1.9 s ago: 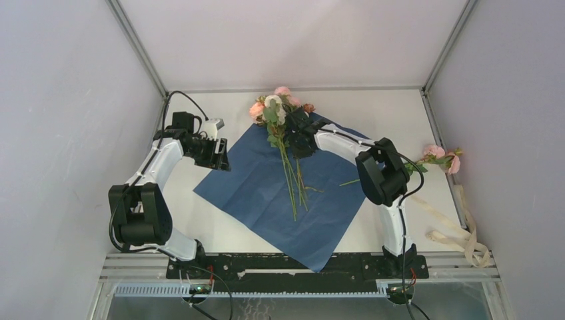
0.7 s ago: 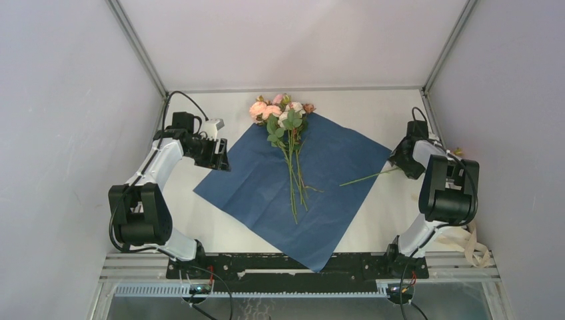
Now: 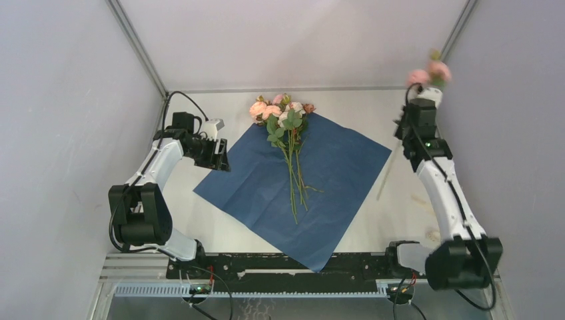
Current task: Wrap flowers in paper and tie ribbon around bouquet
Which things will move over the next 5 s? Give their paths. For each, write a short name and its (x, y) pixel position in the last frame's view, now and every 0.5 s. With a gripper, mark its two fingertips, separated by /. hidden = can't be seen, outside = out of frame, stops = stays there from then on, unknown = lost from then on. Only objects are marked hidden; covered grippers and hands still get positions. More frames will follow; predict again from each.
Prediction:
blue wrapping paper: (292, 183) (292, 183) (292, 183) (292, 182) (295, 182) (290, 171) (284, 171) (283, 171) (283, 171) (282, 168) (282, 166)
pink rose stem: (418, 109) (301, 139) (291, 142) (290, 142) (290, 142) (285, 132) stops
peach rose stem: (275, 141) (275, 141) (275, 141) (275, 141) (275, 141) (271, 130) stops
rust-coloured rose stem: (303, 143) (303, 143) (303, 143) (303, 143) (303, 143) (296, 135) stops
robot's left gripper: (217, 167)/(230, 170) (216, 168)/(230, 170) (204, 171)/(221, 172) (199, 193)/(218, 189) (229, 189)/(241, 186) (231, 165)/(231, 165) (210, 165)/(221, 163) (230, 191)/(240, 206) (250, 214)/(248, 238) (262, 216)/(256, 240) (261, 223)/(261, 223)
robot's right gripper: (406, 128)/(406, 128) (305, 146)/(305, 146) (295, 147)/(313, 145) (375, 152)/(394, 160) (356, 156)/(366, 163) (358, 155)/(359, 156) (343, 157)/(355, 160) (301, 227)/(313, 224) (282, 241)/(294, 242) (276, 229)/(286, 231) (286, 216)/(296, 218)

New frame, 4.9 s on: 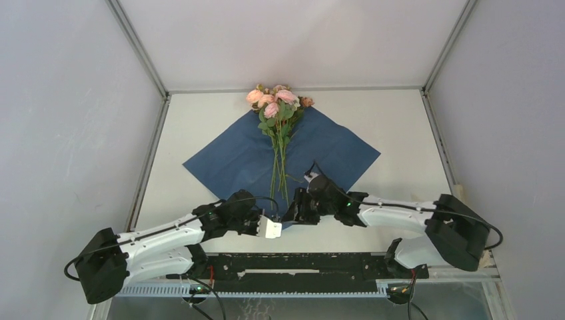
robot's left gripper: (261, 222)/(261, 222) (265, 223)/(265, 223) (268, 221)/(268, 221) (268, 213)/(268, 213) (265, 215)/(265, 215) (265, 216)/(265, 216) (265, 201)/(267, 210) (270, 206)/(270, 206) (263, 200)/(266, 203) (265, 204)/(265, 204) (264, 205)/(264, 205)
robot's right gripper: (283, 219)/(292, 221) (299, 190)/(308, 190) (305, 210)/(311, 210) (313, 206)/(321, 205) (306, 219)/(317, 212) (309, 210)/(312, 208) (309, 204)/(309, 204) (310, 203)/(310, 203) (311, 202)/(311, 202) (311, 201)/(311, 201) (309, 191)/(311, 191)

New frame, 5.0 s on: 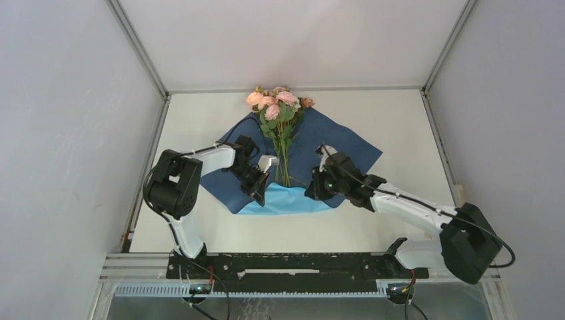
robot's left gripper: (264, 205)/(264, 205) (255, 193)/(259, 196) (261, 208)/(263, 211) (256, 211)/(258, 214) (255, 210)/(257, 213) (255, 210)/(257, 213) (255, 206)/(257, 210) (286, 196)/(288, 199) (287, 199)/(290, 202) (287, 199)/(290, 202) (288, 191)/(292, 196)
robot's right gripper: (306, 193)/(308, 193) (307, 204)/(307, 204) (308, 205)/(308, 205) (295, 198)/(295, 198) (287, 173)/(287, 173) (290, 179)/(290, 179) (302, 210)/(302, 210) (305, 212)/(305, 212) (314, 216)/(325, 222) (318, 206)/(323, 210) (326, 210)/(326, 210)

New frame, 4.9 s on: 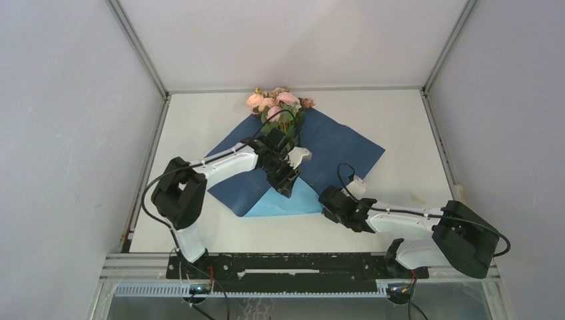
blue wrapping paper: (285, 162) (286, 162) (286, 163) (286, 163) (272, 163) (259, 165) stops
robot's left gripper: (286, 191)/(290, 196) (294, 194)/(298, 199) (293, 194)/(298, 198) (294, 193)/(299, 197) (293, 192)/(298, 196) (289, 187)/(294, 190) (260, 153)/(269, 152) (258, 162)/(266, 153) (243, 143)/(250, 133) (262, 167)/(270, 157) (262, 170)/(262, 170)
robot's right gripper: (326, 209)/(326, 209) (328, 208)/(328, 208) (317, 205)/(330, 212) (326, 206)/(326, 206) (316, 198)/(316, 198) (294, 206)/(294, 206) (288, 214)/(288, 214) stops

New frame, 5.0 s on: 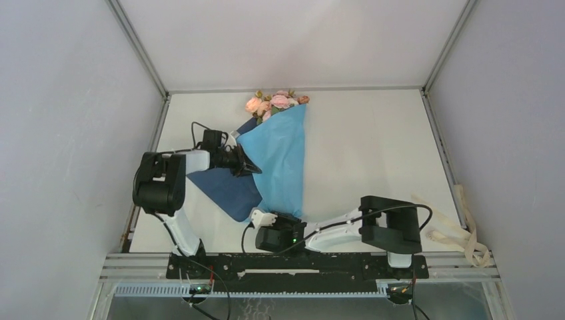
robot's right gripper: (287, 219)/(289, 215) (283, 213)/(288, 205) (288, 214)/(288, 214) (297, 222)/(305, 219) (297, 219)/(298, 219) (305, 228)/(305, 228) (299, 215)/(299, 215) (278, 223)/(278, 223) (276, 222)/(276, 222) (262, 221)/(262, 221) (258, 215)/(258, 215)

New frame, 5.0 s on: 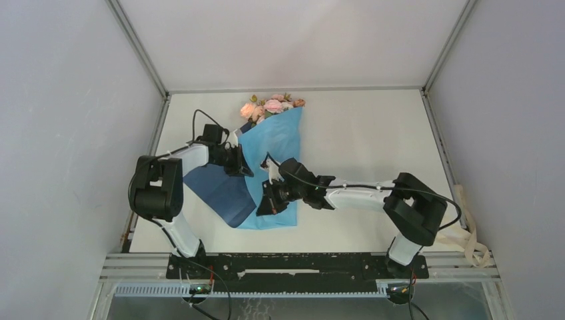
robot's left gripper: (253, 175)/(253, 175) (239, 180)/(251, 176) (198, 187)/(214, 174) (219, 188)/(229, 175) (206, 208)/(220, 193) (219, 204)/(225, 197) (222, 198)/(223, 196) (224, 197)/(228, 191) (215, 212)/(228, 197) (217, 208)/(229, 195) (222, 203)/(227, 197)

